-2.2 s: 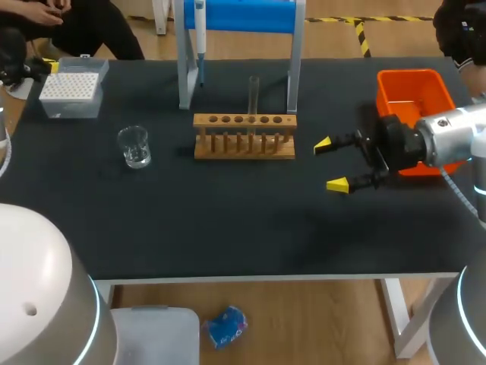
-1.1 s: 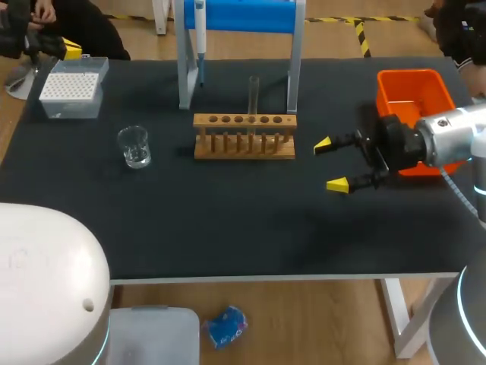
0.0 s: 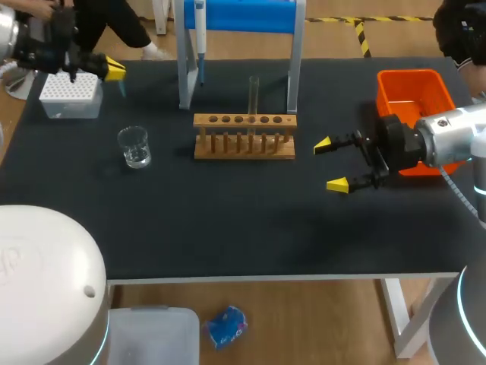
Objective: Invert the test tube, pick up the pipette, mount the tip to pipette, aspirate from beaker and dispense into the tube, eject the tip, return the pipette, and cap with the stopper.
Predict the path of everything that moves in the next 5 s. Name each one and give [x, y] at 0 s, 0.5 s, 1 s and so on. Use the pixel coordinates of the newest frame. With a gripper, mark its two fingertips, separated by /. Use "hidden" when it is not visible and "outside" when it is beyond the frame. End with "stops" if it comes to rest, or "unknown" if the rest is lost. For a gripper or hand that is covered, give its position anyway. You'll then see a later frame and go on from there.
translucent blue pipette tip: [121, 81] [172, 113] [196, 127] [221, 142] [242, 153] [246, 153] [262, 154] [272, 155] stops
robot's left gripper: [123, 70]/[123, 71] [172, 99]/[173, 101] [201, 118]/[201, 120] [214, 129]/[215, 131] [245, 139]/[246, 141] [249, 140]/[250, 142] [269, 144]/[269, 146] [276, 145]/[276, 148] [279, 145]/[279, 148] [278, 144]/[279, 146] [279, 131]/[280, 145]
robot's right gripper: [324, 185]/[312, 153] [324, 185]/[312, 153] [324, 185]/[312, 153] [316, 185]/[304, 154] [293, 178]/[281, 148] [288, 179]/[276, 148] [272, 175]/[261, 145] [263, 167]/[256, 149] [260, 164]/[256, 153] [259, 161]/[258, 159] [259, 161]/[258, 159]

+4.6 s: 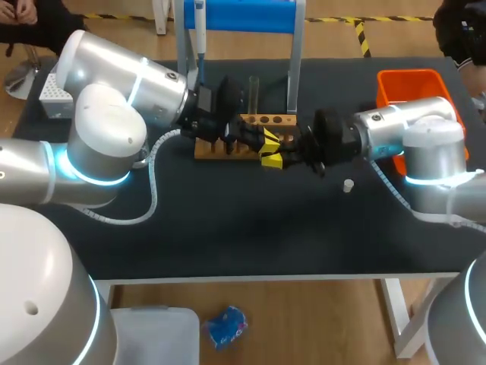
translucent blue pipette tip: [274, 154] [275, 157] [300, 168] [309, 172] [341, 178] [354, 179] stops
robot's left gripper: [279, 144]/[279, 146] [276, 123]/[279, 141] [253, 91]/[262, 118] [251, 91]/[261, 118] [224, 62]/[238, 88] [219, 51]/[237, 75] [197, 38]/[221, 56] [188, 36]/[217, 49] [190, 34]/[222, 46] [188, 31]/[218, 39] [194, 31]/[208, 33]
robot's right gripper: [259, 161]/[258, 159] [261, 163]/[260, 161] [288, 176]/[287, 174] [293, 177]/[292, 175] [327, 184]/[326, 181] [341, 185]/[340, 183] stops

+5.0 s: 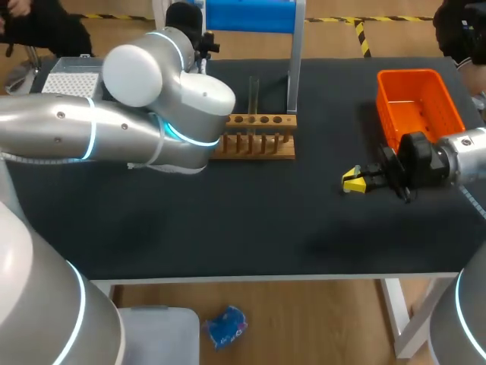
white and blue pipette: [200, 32] [200, 32] [200, 32] hidden hidden hidden hidden [216, 13] [226, 24] [247, 45] [258, 51]
robot's left gripper: [194, 31]/[208, 33] [192, 28]/[206, 30] [193, 25]/[207, 28] [193, 25]/[206, 27] [195, 23]/[204, 24] [196, 5]/[206, 7] outside outside [226, 14]/[235, 17] [248, 41]/[255, 48] [266, 47]/[269, 55]

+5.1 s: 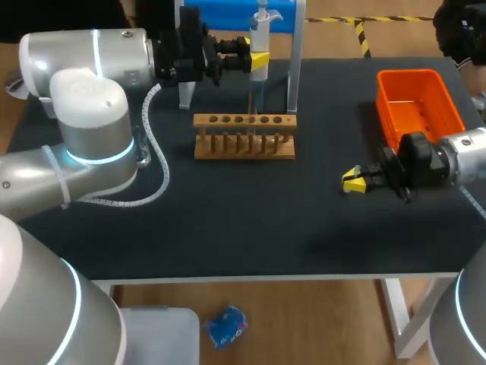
translucent blue pipette tip: [355, 179] [355, 179] [355, 179] [355, 179] [351, 179] [327, 175] [307, 172] [297, 166] [284, 157] [275, 150] [275, 148]
white and blue pipette: [260, 52] [261, 62] [275, 80] [278, 76] stops
robot's left gripper: [266, 47]/[269, 54] [269, 57]/[270, 65] [284, 77]/[285, 85] [285, 71]/[286, 79] stops
robot's right gripper: [341, 185]/[340, 183] [341, 185]/[340, 183] [341, 185]/[340, 183] [341, 185]/[340, 183] [341, 183]/[340, 181] [311, 178]/[311, 176] [297, 178]/[296, 175] [291, 174]/[291, 172] [268, 159]/[268, 157] [261, 152]/[261, 150] [261, 150]/[260, 148]

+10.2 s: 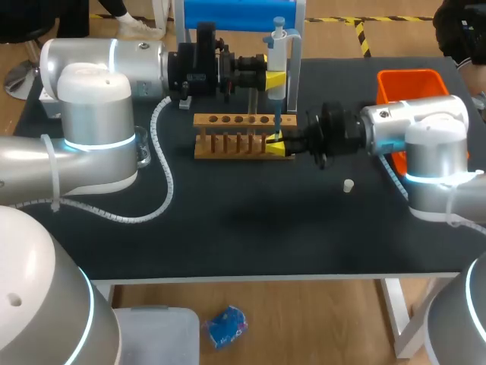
translucent blue pipette tip: [276, 144] [277, 143] [278, 142] [279, 141] [278, 139] [276, 137] [270, 138] [258, 139] [231, 136] [218, 133] [183, 128]
white and blue pipette: [277, 70] [277, 69] [277, 68] [277, 67] [277, 67] [278, 66] [274, 68] [263, 70] [236, 69] [220, 66] [177, 59]
robot's left gripper: [285, 67]/[286, 75] [285, 67]/[286, 75] [285, 66]/[286, 74] [285, 65]/[286, 72] [285, 66]/[286, 73] [285, 64]/[286, 72] [284, 70]/[285, 77] [269, 63]/[271, 71] [242, 65]/[244, 73] [227, 60]/[230, 68] [169, 52]/[172, 59]
robot's right gripper: [263, 147]/[263, 145] [264, 148]/[263, 146] [264, 145]/[264, 143] [265, 143]/[265, 140] [265, 142]/[265, 140] [264, 139]/[264, 137] [269, 151]/[265, 137] [283, 164]/[273, 138] [282, 165]/[273, 138] [276, 164]/[269, 139] [234, 177]/[234, 148]

